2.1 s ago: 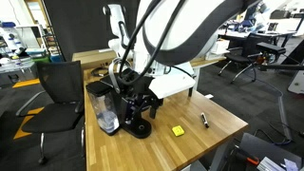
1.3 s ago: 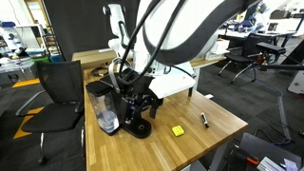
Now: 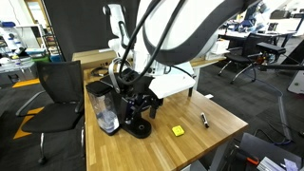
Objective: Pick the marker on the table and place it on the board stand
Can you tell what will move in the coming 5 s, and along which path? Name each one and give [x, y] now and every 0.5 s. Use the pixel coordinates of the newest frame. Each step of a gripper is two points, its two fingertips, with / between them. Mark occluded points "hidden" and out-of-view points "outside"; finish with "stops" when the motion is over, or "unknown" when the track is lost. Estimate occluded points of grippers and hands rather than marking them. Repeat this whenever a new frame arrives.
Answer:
gripper: [151, 117]/[131, 128] [151, 117]/[131, 128] [151, 117]/[131, 128] [151, 117]/[131, 128] [151, 117]/[131, 128] [151, 117]/[131, 128] [154, 120]/[134, 132] [164, 134]/[144, 146] [180, 152]/[161, 164] [193, 161]/outside [193, 161]/outside

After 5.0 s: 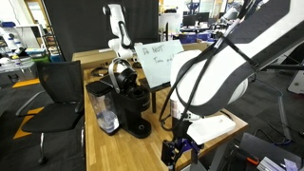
gripper: [193, 161]/outside [193, 161]/outside [193, 161]/outside [193, 157]/[174, 169] [193, 131]/[176, 140] [200, 115]/[185, 120] [210, 106]/[195, 109] [213, 103]/[199, 104] [215, 105]/[201, 107] stops

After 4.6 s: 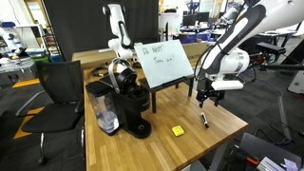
black and white marker: [205, 120] [205, 120] [205, 120] [205, 120] [205, 120] [205, 120] [205, 120] [205, 120] [205, 120] [203, 121] [199, 118]
gripper: [215, 105]/[202, 107] [215, 106]/[202, 107] [216, 110]/[203, 112] [218, 113]/[204, 115] [216, 116]/[202, 117] [213, 118]/[199, 119] [210, 119]/[201, 120] [206, 119]/[203, 120] [206, 119]/[203, 119] [203, 120]/[201, 121] [199, 117]/[196, 117]

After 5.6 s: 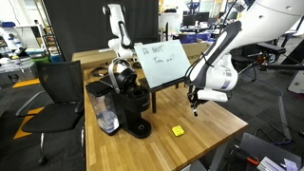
black and white marker: [194, 109] [194, 109] [191, 102] [189, 88] [193, 76] [196, 71] [192, 72] [185, 76] [179, 77] stops
gripper: [195, 107]/[192, 107] [195, 107]/[192, 107] [193, 104]/[190, 103] [189, 84]/[187, 83] [195, 76]/[193, 74] [198, 72]/[196, 70] [194, 73]/[192, 71] [186, 77]/[184, 75] [178, 80]/[177, 78] [179, 80]/[177, 78] [181, 80]/[179, 77]

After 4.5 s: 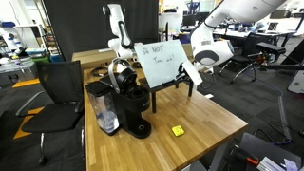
gripper: [179, 80]/[178, 78] [181, 80]/[179, 77] [182, 79]/[180, 77] [179, 79]/[177, 77] [178, 81]/[176, 76] [178, 81]/[173, 71] [179, 82]/[172, 71] [183, 93]/[174, 83] [192, 99]/[180, 92] [199, 101]/[186, 97] [204, 97]/[191, 96]

